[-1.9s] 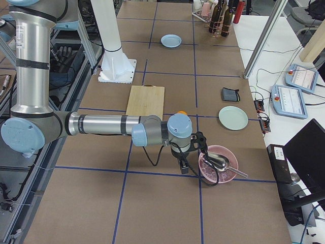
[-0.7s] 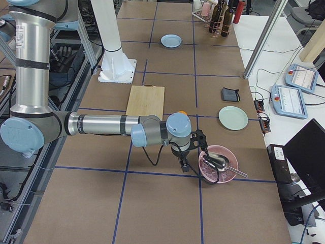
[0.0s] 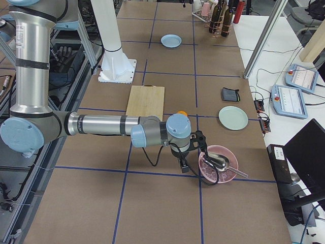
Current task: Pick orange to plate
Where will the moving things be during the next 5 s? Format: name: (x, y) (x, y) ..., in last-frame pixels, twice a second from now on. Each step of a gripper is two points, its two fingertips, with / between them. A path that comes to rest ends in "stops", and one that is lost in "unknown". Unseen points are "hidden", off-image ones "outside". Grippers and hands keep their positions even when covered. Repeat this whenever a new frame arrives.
light blue plate: (171, 41) (171, 41) (171, 41) (171, 41) (172, 42) (177, 48) (183, 57) (183, 66) (182, 72) stops
robot's left gripper: (190, 5)/(184, 8) (184, 22)/(182, 25) (179, 33)/(178, 35) (176, 36)/(175, 38) (175, 38)/(175, 38) (177, 39)/(176, 39) (185, 51)/(185, 51) (184, 63)/(184, 64) (183, 66)/(183, 66) (185, 59)/(184, 62) (194, 26)/(189, 31)
robot's right gripper: (179, 151)/(184, 169) (177, 152)/(182, 170) (177, 152)/(181, 170) (177, 152)/(181, 170) (177, 152)/(181, 170) (177, 152)/(181, 170) (177, 152)/(181, 170) (177, 152)/(182, 169) (177, 151)/(182, 168) (180, 149)/(187, 166) (184, 138)/(193, 153)

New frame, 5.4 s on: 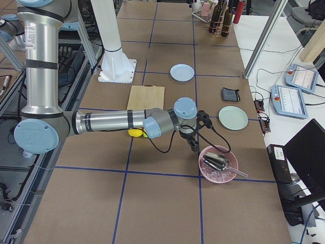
orange fruit: hidden hidden (181, 116) (181, 116) (181, 116) (181, 116) (181, 116) (183, 112) (185, 89) (185, 71) (182, 69)
robot's left gripper: (195, 4)/(190, 9) outside outside stops
robot's right gripper: (185, 135)/(194, 149) (189, 128)/(197, 141) (188, 118)/(193, 131) (183, 106)/(186, 118) (180, 108)/(183, 119) (179, 111)/(182, 122) (179, 112)/(182, 122) (180, 112)/(183, 120) (185, 85)/(187, 93) (185, 67)/(185, 73) (182, 69)/(182, 75)

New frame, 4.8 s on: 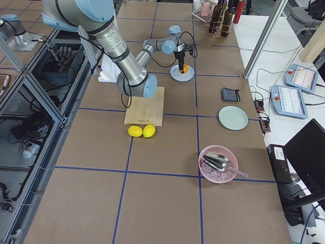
robot's right gripper: (183, 68)/(183, 74) (181, 70)/(181, 76) (182, 66)/(181, 73) (190, 66)/(191, 74) (201, 83)/(207, 92) (200, 118)/(209, 131) (175, 153)/(178, 171) (168, 158)/(170, 176) (168, 162)/(170, 181) stops

